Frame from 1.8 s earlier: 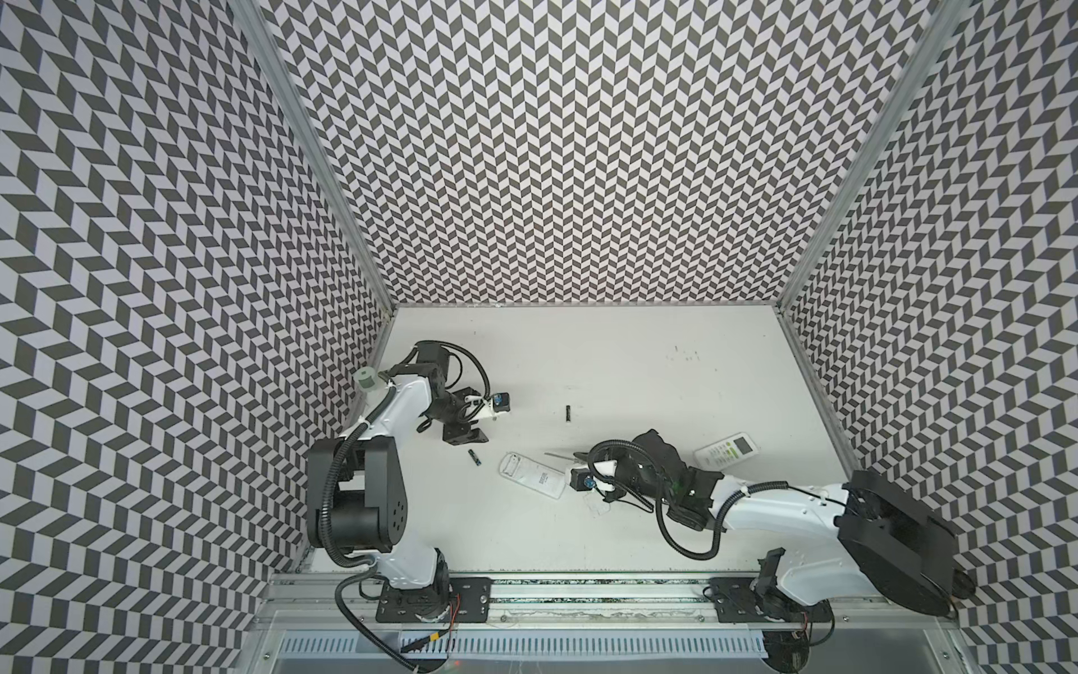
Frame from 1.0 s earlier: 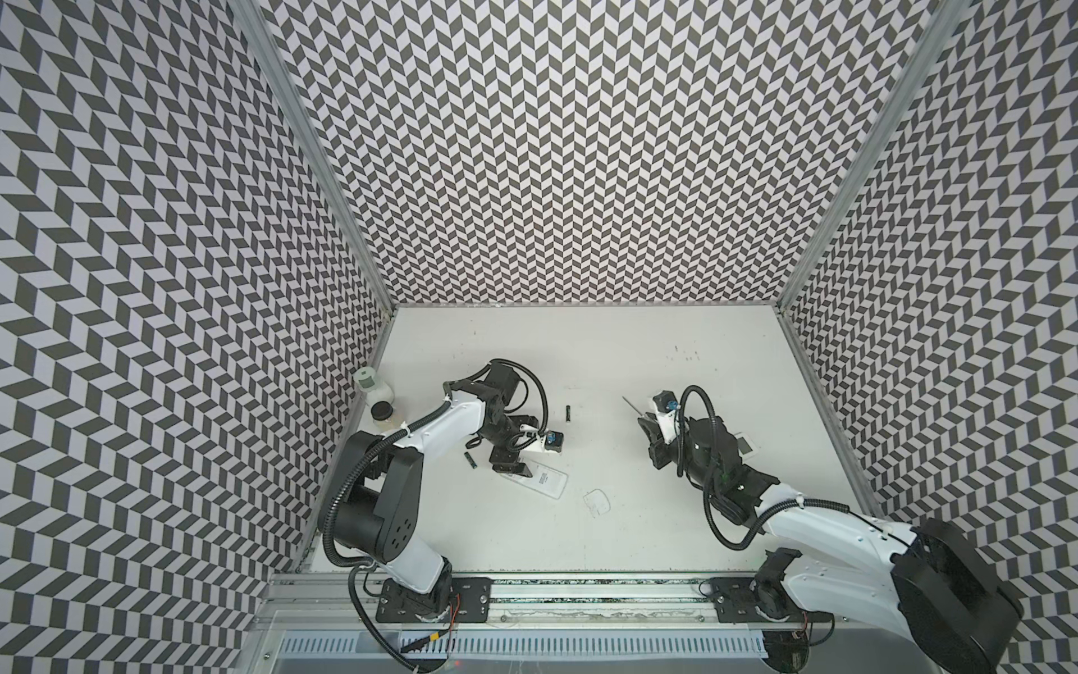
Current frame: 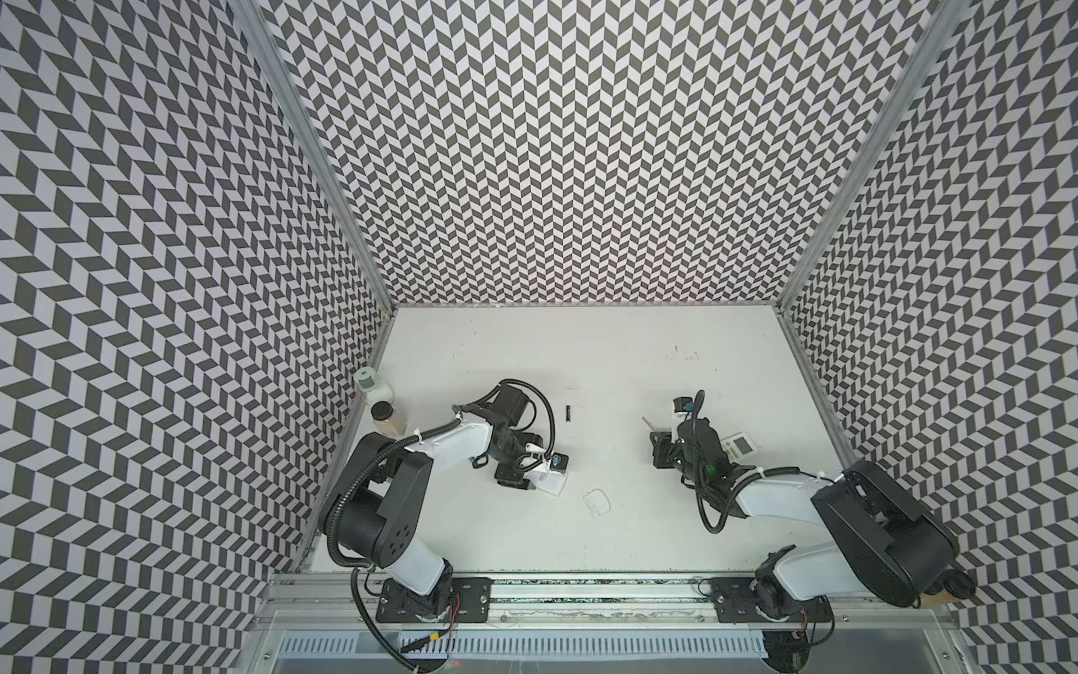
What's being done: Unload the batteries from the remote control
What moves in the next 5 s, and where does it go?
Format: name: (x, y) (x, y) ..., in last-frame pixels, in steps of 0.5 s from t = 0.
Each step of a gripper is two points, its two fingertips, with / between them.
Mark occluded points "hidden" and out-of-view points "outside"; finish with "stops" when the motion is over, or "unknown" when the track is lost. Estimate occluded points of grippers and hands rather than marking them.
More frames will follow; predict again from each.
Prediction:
white remote with empty battery compartment: (531, 477) (527, 436) (514, 402) stops
robot's left gripper: (540, 458)/(531, 487) (530, 422)/(532, 446) (506, 389)/(518, 410) (510, 353)/(529, 381) (532, 314)/(561, 347) (528, 362)/(558, 385) (499, 344)/(532, 364) stops
robot's right gripper: (653, 435)/(659, 435) (655, 441)/(665, 441) (656, 426)/(675, 426) (685, 406)/(725, 416) (704, 408)/(747, 424) (709, 411)/(750, 432) (710, 413)/(749, 437) (717, 418)/(748, 448) (714, 412)/(741, 442) (723, 418)/(752, 449) (719, 427)/(748, 457)

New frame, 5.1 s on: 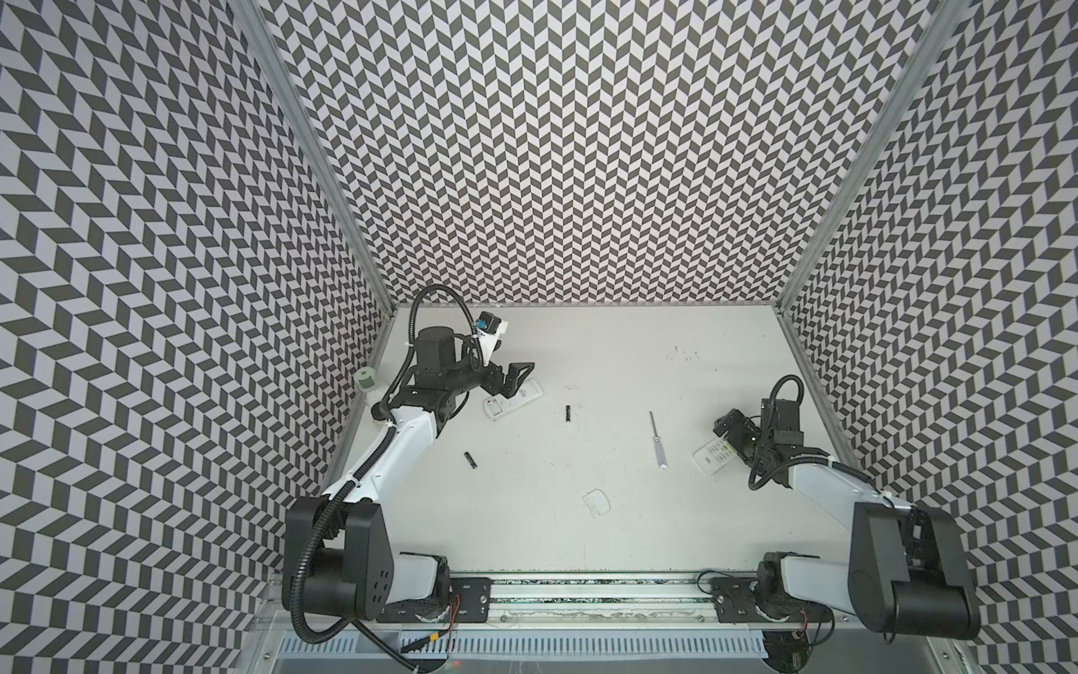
white remote with display and yellow batteries: (723, 448) (709, 445) (706, 445) (703, 443) (691, 416) (652, 369) (623, 375) (598, 386) (585, 399) (582, 405) (582, 409)
robot's left gripper: (500, 343)/(531, 363) (500, 343)/(532, 364) (502, 344)/(533, 365) (499, 343)/(531, 364) (494, 334)/(528, 354) (518, 286)/(549, 322) (540, 260)/(538, 316) (563, 326)/(541, 363) (571, 368)/(549, 396) (569, 389)/(559, 402) (569, 396)/(563, 402)
robot's right gripper: (717, 423)/(745, 451) (691, 421)/(725, 440) (695, 436)/(726, 447) (697, 436)/(720, 443) (688, 414)/(711, 419) (640, 365)/(658, 362) (610, 370)/(619, 354) (586, 393)/(587, 368) (579, 412)/(577, 388) (577, 418)/(575, 395) (579, 423)/(576, 401)

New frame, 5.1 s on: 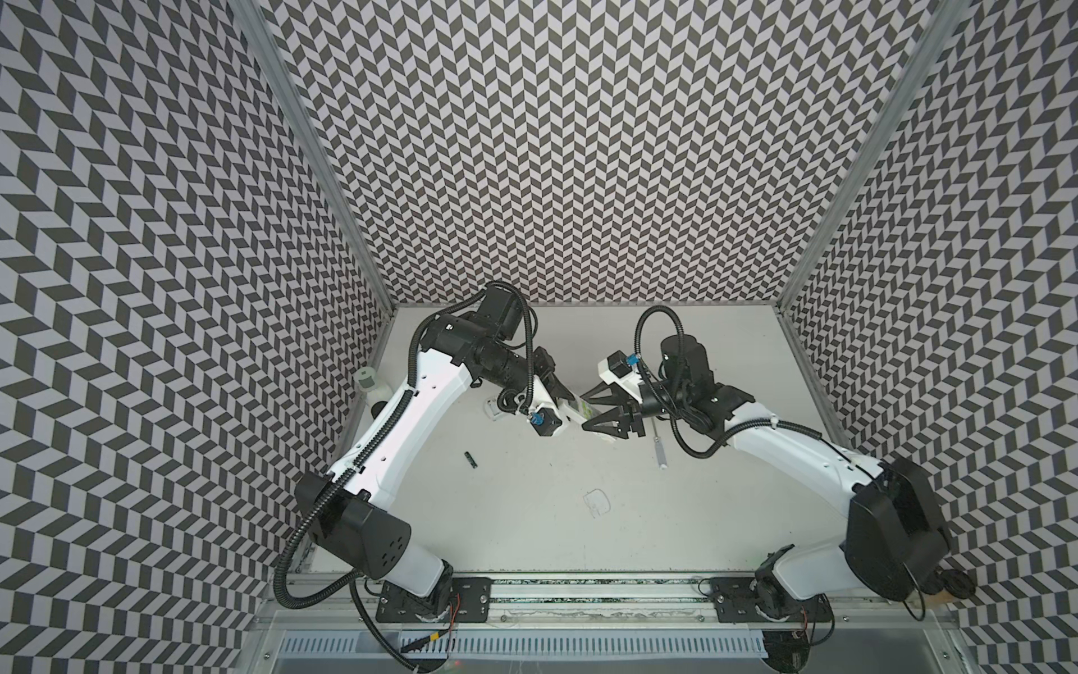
white remote with display and yellow batteries: (583, 409) (588, 391) (585, 388) (583, 386) (581, 395) (579, 401) (579, 401) (579, 401) (578, 401) (576, 401) (573, 416)
small white battery cover: hidden hidden hidden (610, 388) (608, 396) (606, 401) (606, 401) (606, 401) (605, 401) (606, 400) (639, 386)
robot's left gripper: (571, 396)/(566, 403) (569, 376)/(566, 382) (566, 355)/(567, 360) (567, 383)/(569, 385) (561, 403)/(564, 404) (563, 399)/(566, 400) (565, 400)/(567, 401) (562, 399)/(564, 400) (561, 399)/(564, 400) (561, 399)/(564, 400) (559, 413)/(562, 414)
robot's right gripper: (582, 425)/(580, 402) (624, 413)/(634, 387) (647, 402)/(673, 376) (649, 394)/(680, 378) (617, 411)/(636, 406) (606, 410)/(619, 405) (601, 400)/(610, 397) (605, 399)/(609, 398) (604, 402)/(606, 401) (601, 402)/(602, 401) (628, 389)/(629, 389)

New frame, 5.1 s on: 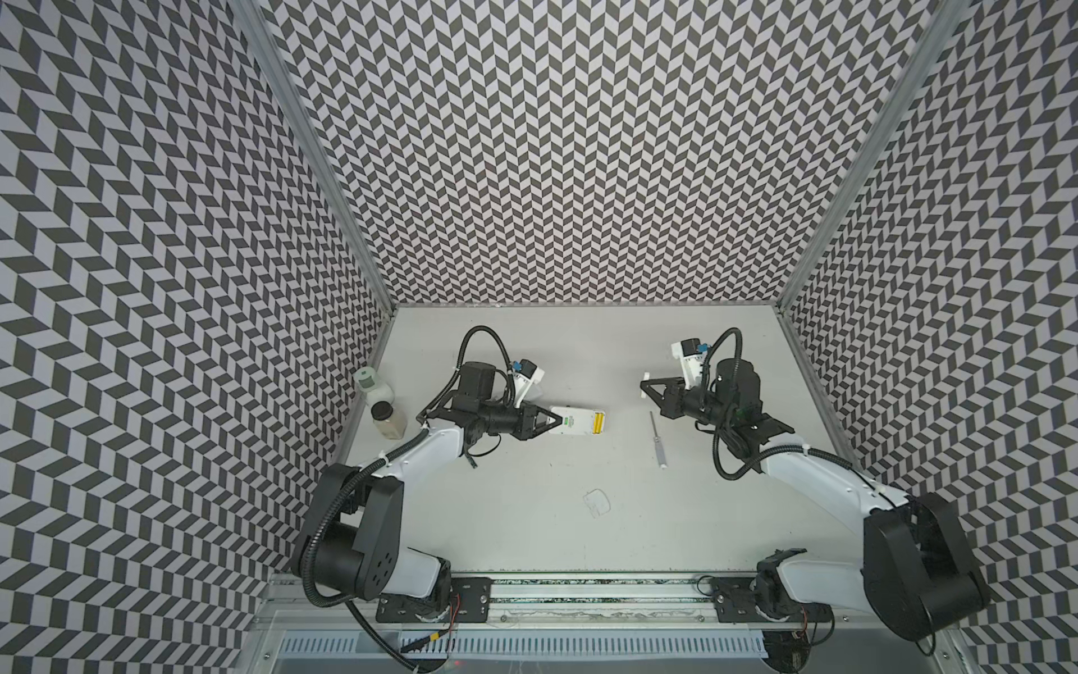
clear-handled screwdriver: (659, 440) (659, 440) (659, 440) (659, 440) (659, 440) (659, 440) (658, 439) (653, 424) (646, 402) (638, 380) (633, 376)
white remote with display and yellow batteries: (573, 420) (569, 452) stops
small white battery cover: (647, 382) (684, 404) (683, 410) (681, 415) (680, 420) (680, 420) hidden hidden hidden hidden hidden
robot's left gripper: (558, 419)/(560, 420) (555, 450)/(558, 451) (556, 450)/(559, 451) (552, 445)/(556, 446) (534, 437)/(550, 442) (528, 428)/(551, 449) (527, 435)/(549, 470) (521, 425)/(542, 461) (526, 395)/(549, 431) (543, 332)/(572, 365) (564, 344)/(584, 371)
robot's right gripper: (641, 384)/(642, 384) (677, 398)/(678, 398) (679, 415)/(681, 415) (673, 415)/(687, 416) (662, 432)/(682, 434) (656, 453)/(676, 453) (655, 453)/(670, 452) (658, 450)/(664, 450) (651, 434)/(656, 433) (642, 393)/(647, 390) (640, 385)/(645, 379)

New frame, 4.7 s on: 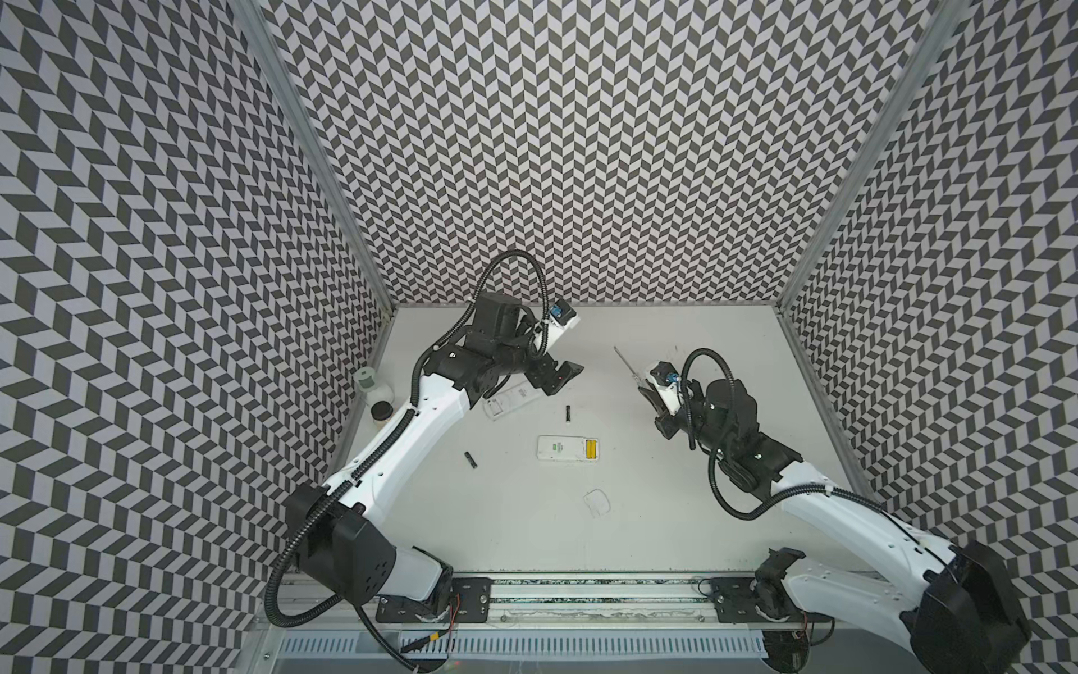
clear-handled screwdriver: (635, 372) (632, 379) (616, 380) (606, 384) (599, 385) (590, 384) (581, 382) (580, 384) (582, 389) (583, 389) (601, 394)
robot's left gripper: (554, 334)/(581, 367) (569, 352)/(585, 376) (578, 375)/(589, 388) (588, 378)/(593, 382) (590, 381)/(591, 381) (579, 379)/(580, 380) (558, 379)/(558, 379) (559, 381)/(559, 382) stops
robot's right gripper: (640, 387)/(645, 383) (641, 387)/(645, 382) (632, 388)/(635, 382) (621, 392)/(624, 387) (620, 396)/(625, 387) (629, 396)/(645, 378) (631, 390)/(657, 369) (617, 378)/(632, 366) (597, 391)/(597, 381) (587, 393)/(585, 388) (583, 391)/(582, 389)

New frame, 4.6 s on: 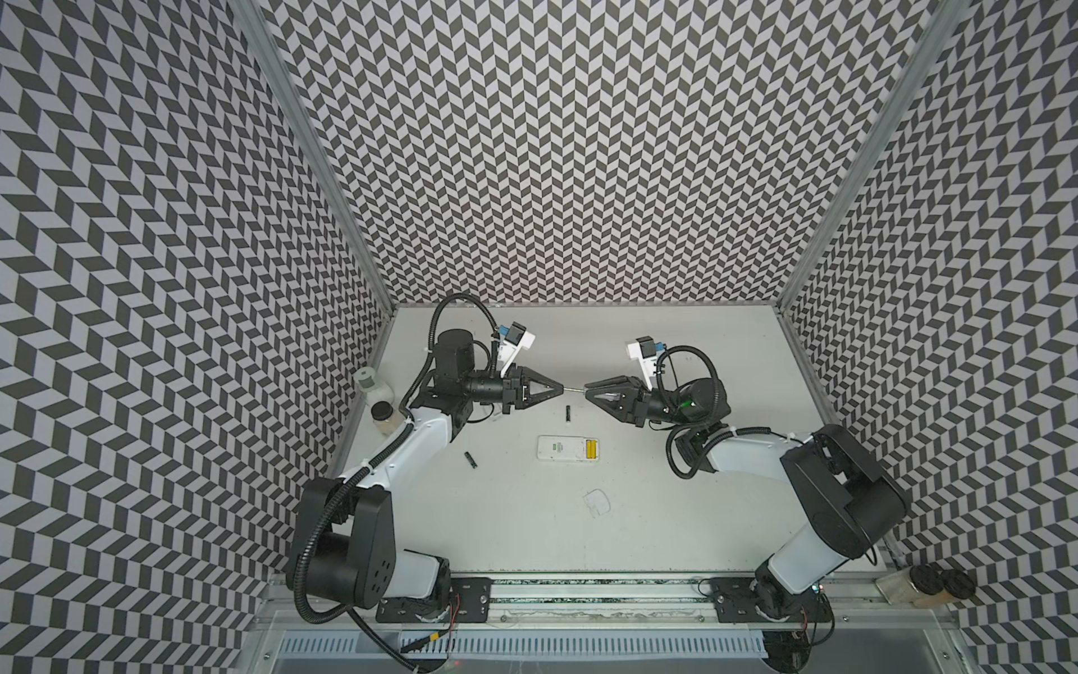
clear-handled screwdriver: (583, 389) (605, 395) (627, 400) (647, 406) (650, 409) (650, 409) (643, 416) (615, 452) (601, 469) stops
white remote with display and yellow batteries: (568, 448) (568, 448) (568, 448) (568, 448) (568, 448) (568, 450) (559, 458) (550, 470) stops
robot's left gripper: (563, 388)/(563, 388) (562, 386)/(563, 391) (555, 382)/(566, 400) (569, 402)/(581, 440) (577, 426)/(578, 466) (578, 435)/(577, 467) (567, 449)/(567, 471) (553, 462)/(554, 487) stops
robot's right gripper: (586, 392)/(584, 388) (584, 391)/(584, 388) (634, 389)/(636, 386) (651, 410)/(654, 406) (653, 413)/(657, 409) (652, 415)/(656, 411) (644, 420)/(647, 416) (611, 458)/(613, 453) (592, 472)/(593, 466) stops

